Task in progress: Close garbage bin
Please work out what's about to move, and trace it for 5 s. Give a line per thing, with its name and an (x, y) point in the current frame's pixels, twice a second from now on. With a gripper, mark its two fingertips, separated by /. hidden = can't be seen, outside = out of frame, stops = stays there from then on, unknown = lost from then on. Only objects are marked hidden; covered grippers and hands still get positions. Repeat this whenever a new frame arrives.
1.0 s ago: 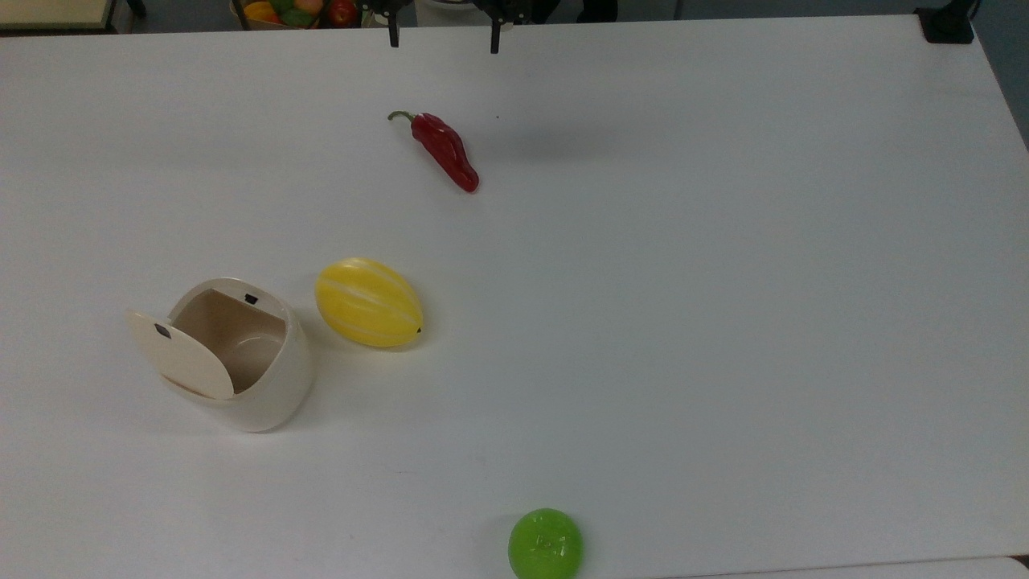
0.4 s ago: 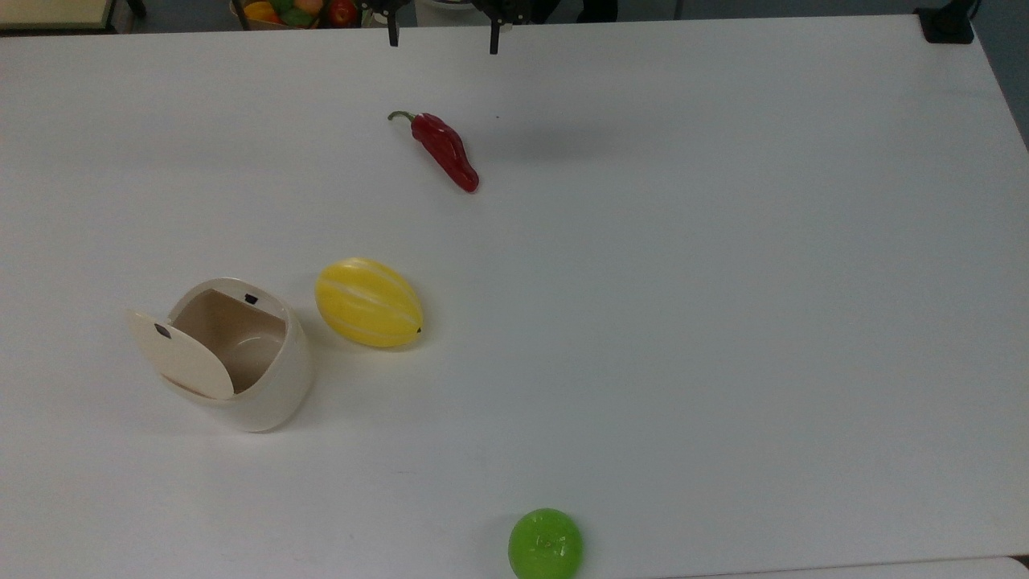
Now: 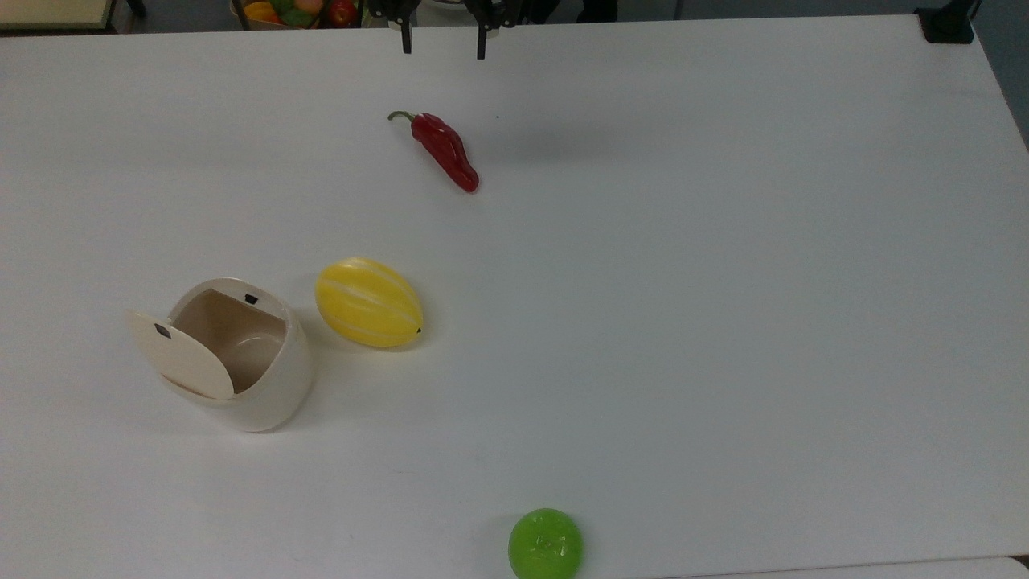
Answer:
cream garbage bin lid: (182, 355) (182, 355) (182, 355) (182, 355) (182, 355) (182, 355) (182, 355) (187, 353) (198, 346) (214, 338) (218, 338)
gripper: (413, 52)/(479, 57) (446, 59)/(447, 59) (423, 75)/(424, 75) (310, 153)/(311, 153) (206, 213)/(207, 213) (115, 269)/(115, 269) (110, 321)/(111, 321) (131, 328)/(132, 329) (164, 318)/(165, 319) (225, 307)/(226, 307) (237, 308)/(238, 308)

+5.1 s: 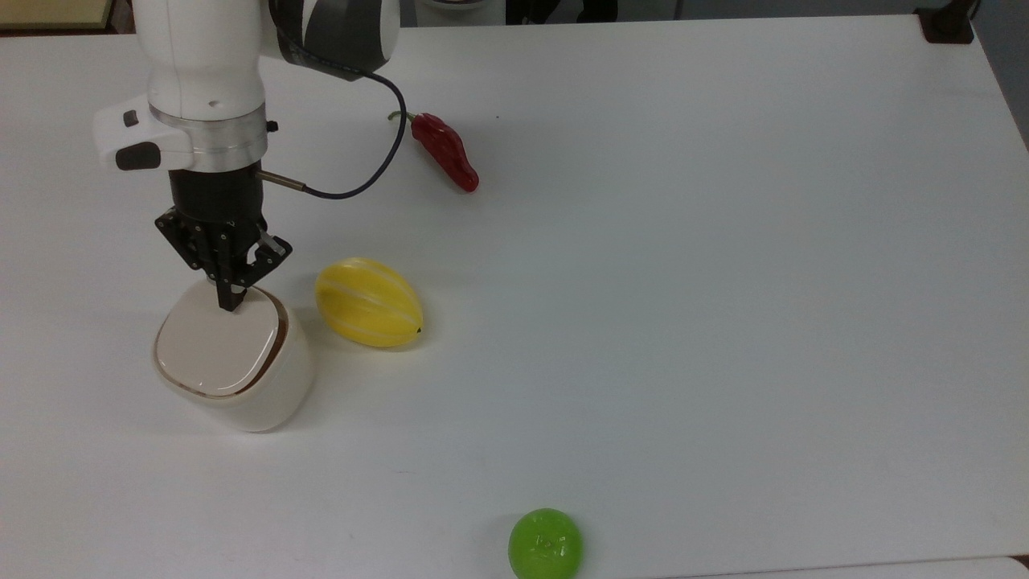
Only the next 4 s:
gripper: (234, 308)/(235, 308) (234, 310)/(235, 310) (235, 310)/(236, 310) (235, 310)/(235, 310) (234, 286)/(234, 287) (374, 189)/(375, 189) (481, 76)/(481, 76) (474, 26)/(495, 26) (428, 13)/(517, 18)

